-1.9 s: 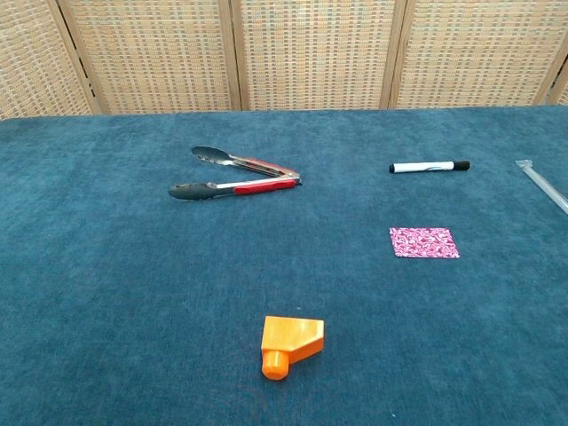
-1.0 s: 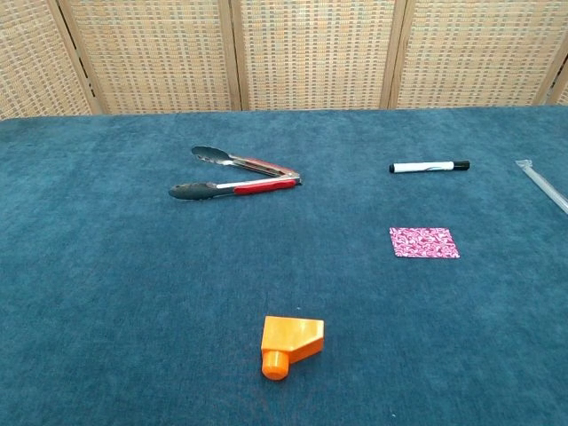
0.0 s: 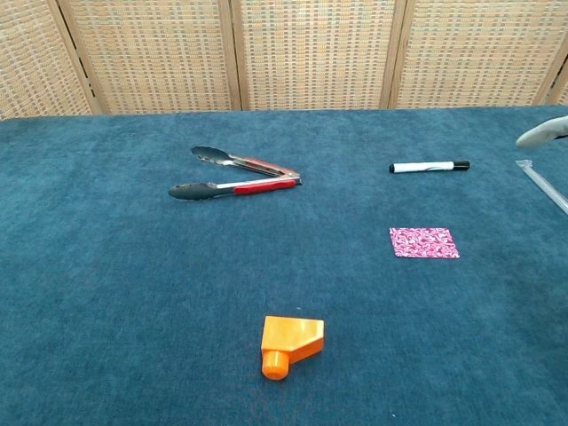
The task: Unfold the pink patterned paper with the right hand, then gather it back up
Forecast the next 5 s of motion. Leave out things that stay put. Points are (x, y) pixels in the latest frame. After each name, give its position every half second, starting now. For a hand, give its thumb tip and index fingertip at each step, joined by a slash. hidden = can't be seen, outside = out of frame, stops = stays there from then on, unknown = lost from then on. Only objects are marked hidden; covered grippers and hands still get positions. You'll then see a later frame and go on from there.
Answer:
pink patterned paper card: (424, 242) (424, 242) (424, 242) (424, 242) (424, 242) (438, 243) (476, 248) (494, 251) (494, 251) (497, 252) (517, 260)
pink patterned paper card: (424, 242) (424, 242) (424, 242) (424, 242) (424, 242) (433, 243) (441, 245) (442, 245) (442, 245) (442, 245) (447, 246)
silver robot hand: (566, 217)/(518, 143) (531, 244)/(462, 175) (504, 272)/(423, 210) (496, 291)/(417, 237) (499, 293)/(422, 242) (514, 293)/(438, 247) (550, 296)/(475, 252) (566, 299)/(510, 257) (566, 290)/(497, 245) (566, 296)/(495, 252) (566, 304)/(522, 261)

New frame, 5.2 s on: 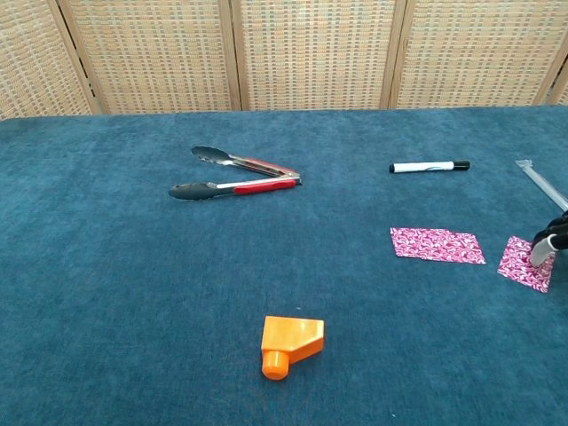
pink patterned paper card: (450, 247) (450, 247) (450, 247) (451, 252) (452, 270) (447, 287) stops
silver robot hand: (566, 306)/(534, 264) (566, 280)/(491, 235) (545, 287)/(469, 246) (545, 298)/(464, 258) (555, 321)/(466, 278) (556, 335)/(461, 289) (541, 310)/(451, 264) (493, 268)/(435, 217) (449, 243)/(417, 206) (440, 247)/(408, 210) (444, 254)/(414, 217)

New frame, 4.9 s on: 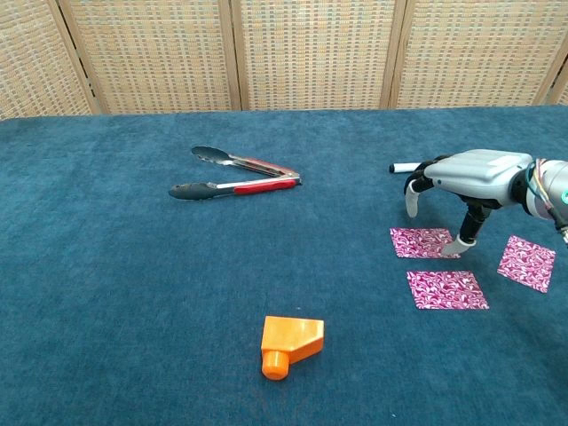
silver robot hand: (443, 252)/(413, 216) (448, 260)/(417, 224) (452, 254)/(422, 219) (450, 248)/(422, 214) (452, 254)/(421, 220) (450, 257)/(420, 224) stops

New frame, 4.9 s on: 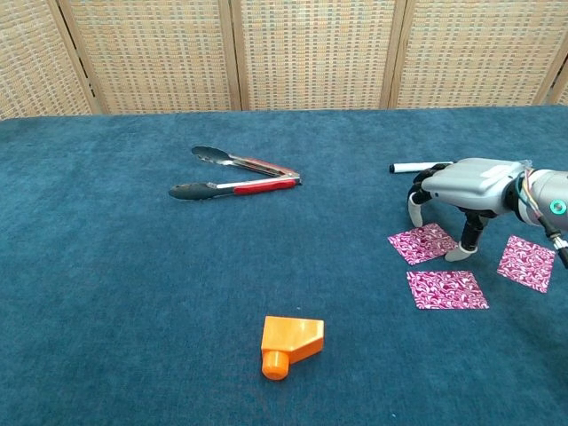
pink patterned paper card: (423, 244) (423, 244) (423, 244) (422, 244) (424, 238) (452, 228) (484, 233) (511, 240) (513, 249) (517, 247) (525, 248)
silver robot hand: (446, 258)/(419, 225) (446, 258)/(419, 225) (446, 256)/(420, 225) (445, 257)/(420, 227) (448, 250)/(422, 219) (479, 241)/(449, 208) (513, 243)/(477, 212) (541, 249)/(502, 218) (544, 258)/(501, 229) (547, 255)/(504, 227) (555, 255)/(509, 227)

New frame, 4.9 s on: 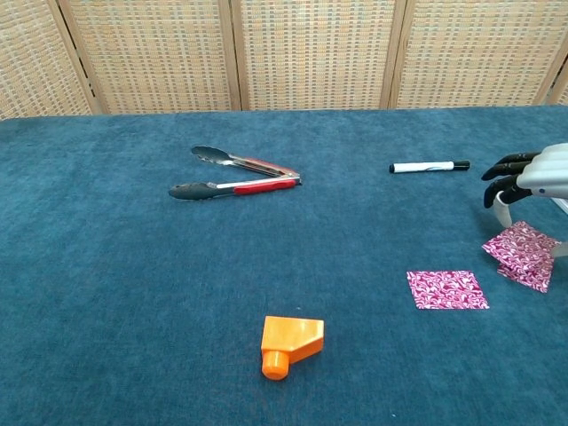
pink patterned paper card: (447, 290) (447, 290) (447, 290) (447, 290) (447, 290) (447, 290) (445, 279) (445, 276) stops
pink patterned paper card: (523, 246) (534, 256) stops
silver robot hand: (552, 253)/(508, 225) (566, 264)/(517, 233) (565, 258)/(492, 216) (525, 273)/(445, 217) (489, 288)/(404, 221) (475, 304)/(390, 236) (472, 288)/(388, 225) (470, 276)/(386, 216) (478, 288)/(391, 227) (480, 289)/(395, 228) (472, 280)/(389, 220)

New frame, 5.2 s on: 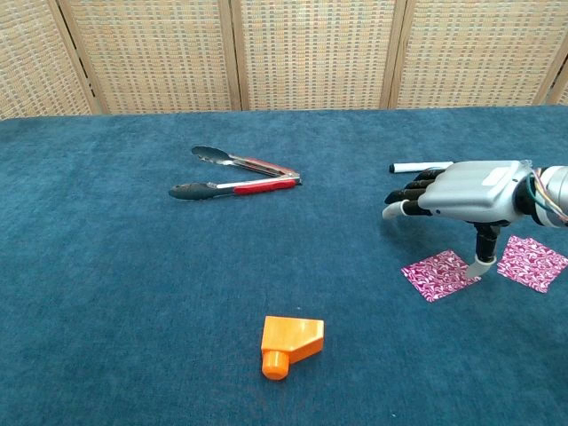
silver robot hand: (467, 276)/(384, 217) (477, 289)/(404, 235) (473, 294)/(415, 248) (469, 294)/(420, 254) (468, 294)/(421, 255) (468, 292)/(422, 255) (471, 290)/(427, 254) stops

